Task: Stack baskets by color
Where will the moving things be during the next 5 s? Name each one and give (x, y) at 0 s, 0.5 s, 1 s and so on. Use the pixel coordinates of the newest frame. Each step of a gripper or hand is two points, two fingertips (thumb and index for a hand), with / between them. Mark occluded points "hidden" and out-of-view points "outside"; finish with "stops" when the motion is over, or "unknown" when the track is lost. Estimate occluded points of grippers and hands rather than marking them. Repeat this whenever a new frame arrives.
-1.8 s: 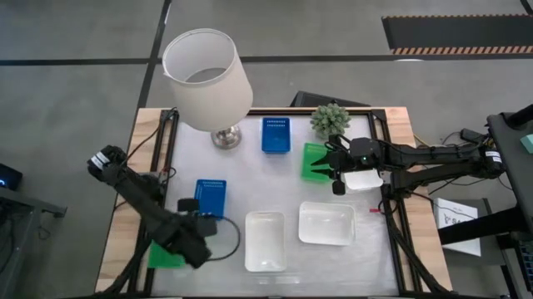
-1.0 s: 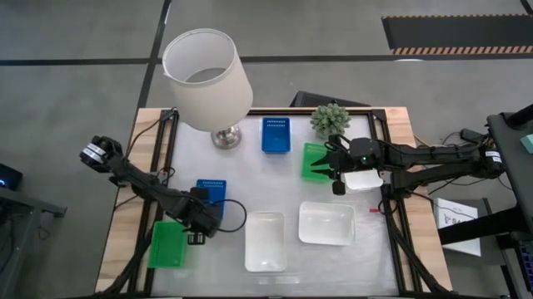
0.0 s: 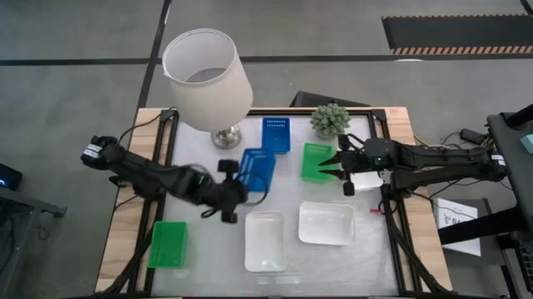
blue plastic basket: (257, 170) (277, 136) stops
robot's left gripper: (249, 189)/(249, 189) (273, 155)/(273, 155) (274, 147)/(274, 147) (274, 144)/(274, 146) (275, 142)/(277, 147) (279, 138)/(281, 147) (280, 145)/(280, 147) (281, 146)/(281, 146) (279, 147)/(279, 147) (279, 147)/(280, 154) (279, 169)/(279, 178)

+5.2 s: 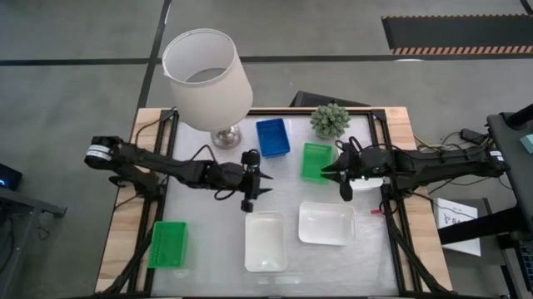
white plastic basket: (326, 223) (326, 223) (326, 223) (326, 223) (326, 223) (326, 223) (325, 227) (330, 233) (337, 229) (340, 209) (332, 224)
robot's right gripper: (320, 175)/(321, 171) (317, 191)/(318, 188) (337, 208)/(339, 206) (353, 235)/(359, 231) (353, 236)/(364, 230) (344, 228)/(354, 223) (346, 224)/(350, 222) (350, 222)/(350, 222) (359, 194)/(359, 194) (338, 178)/(338, 178) (321, 199)/(321, 199)

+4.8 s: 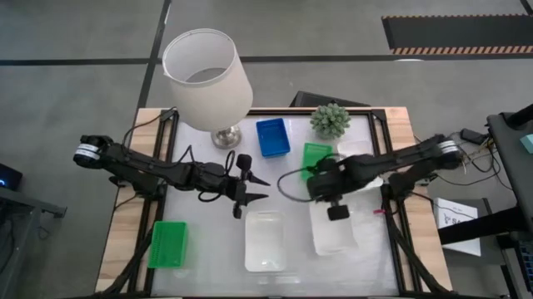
white plastic basket: (332, 223) (331, 226) (330, 223) (330, 223) (330, 223) (334, 219) (341, 205) (355, 176) (364, 153) (361, 158) (360, 164)
robot's right gripper: (323, 195)/(323, 195) (319, 200)/(319, 200) (319, 198)/(318, 193) (326, 239)/(326, 230) (336, 258)/(335, 249) (334, 253)/(334, 253) (339, 230)/(339, 230) (351, 188)/(351, 188) (366, 179)/(366, 179) (363, 186)/(363, 186) (361, 189)/(361, 185)

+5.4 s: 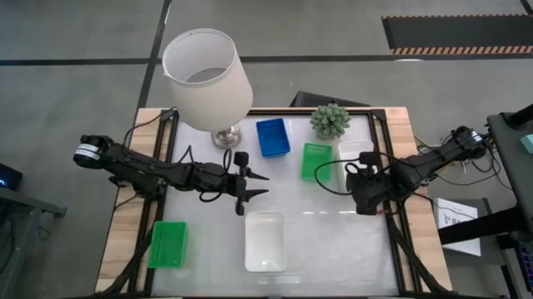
green plastic basket: (316, 163) (316, 163) (316, 163) (316, 163) (316, 163) (316, 163) (312, 162) (290, 177) (284, 179) (285, 172) (287, 165)
robot's left gripper: (269, 179)/(268, 189) (268, 180)/(268, 189) (267, 182)/(267, 191) (264, 185)/(264, 193) (265, 184)/(265, 193) (265, 184)/(265, 193) (265, 184)/(265, 193) (269, 185)/(268, 194) (278, 192)/(276, 201) (290, 186)/(290, 195) (282, 178)/(283, 185)
robot's right gripper: (352, 187)/(353, 182) (327, 188)/(327, 188) (316, 187)/(316, 187) (310, 188)/(311, 184) (307, 185)/(308, 177) (309, 181)/(310, 175) (308, 179)/(308, 179) (294, 197)/(294, 197) (291, 200)/(291, 200) (286, 186)/(286, 186) (283, 184)/(283, 184)

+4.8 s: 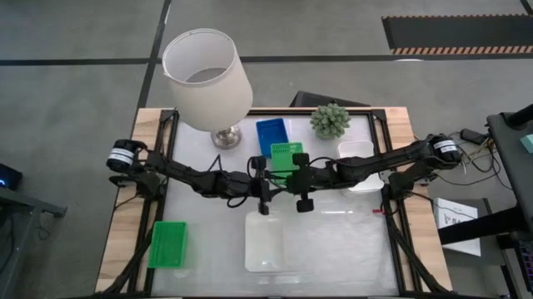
green plastic basket: (287, 164) (287, 165) (291, 167) (281, 176) (253, 200) (221, 228) (177, 242) (167, 239) stops
robot's left gripper: (286, 178)/(287, 187) (281, 181)/(281, 182) (279, 186)/(279, 186) (268, 199)/(268, 199) (262, 209)/(262, 209) (213, 244)/(213, 244) (167, 261)/(167, 261) (155, 261)/(156, 263) (158, 255)/(159, 264) (208, 236)/(209, 246) (236, 218)/(235, 227)
robot's right gripper: (284, 183)/(284, 183) (281, 185)/(281, 185) (285, 189)/(283, 180) (293, 197)/(289, 185) (298, 192)/(294, 180) (307, 190)/(304, 177) (304, 190)/(301, 178) (303, 190)/(300, 178) (303, 191)/(300, 179) (304, 192)/(301, 180) (306, 196)/(304, 185)

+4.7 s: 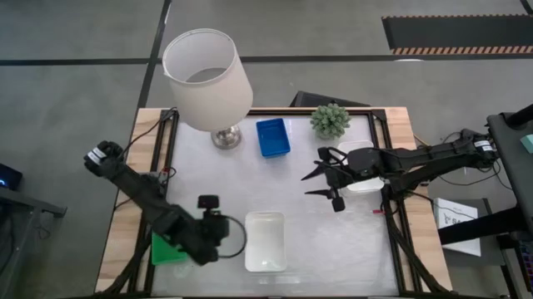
white plastic basket: (266, 242) (266, 242) (266, 242) (266, 242) (266, 242) (266, 242) (262, 238) (289, 208) (316, 179) (333, 173) (349, 167)
hand on the left: outside outside outside outside outside outside outside outside (80, 42)/(76, 47) (84, 55)/(80, 60) (88, 69)/(84, 74)
robot's left gripper: (227, 225)/(227, 234) (235, 219)/(234, 227) (239, 204)/(238, 212) (237, 206)/(239, 214) (237, 213)/(238, 222) stops
robot's right gripper: (305, 192)/(302, 181) (307, 202)/(306, 192) (289, 227)/(288, 218) (277, 260)/(274, 247) (265, 276)/(261, 263) (262, 276)/(260, 269) (268, 266)/(268, 266) (284, 250)/(284, 250) (320, 209)/(320, 209) (356, 179)/(356, 179) (364, 180)/(364, 180)

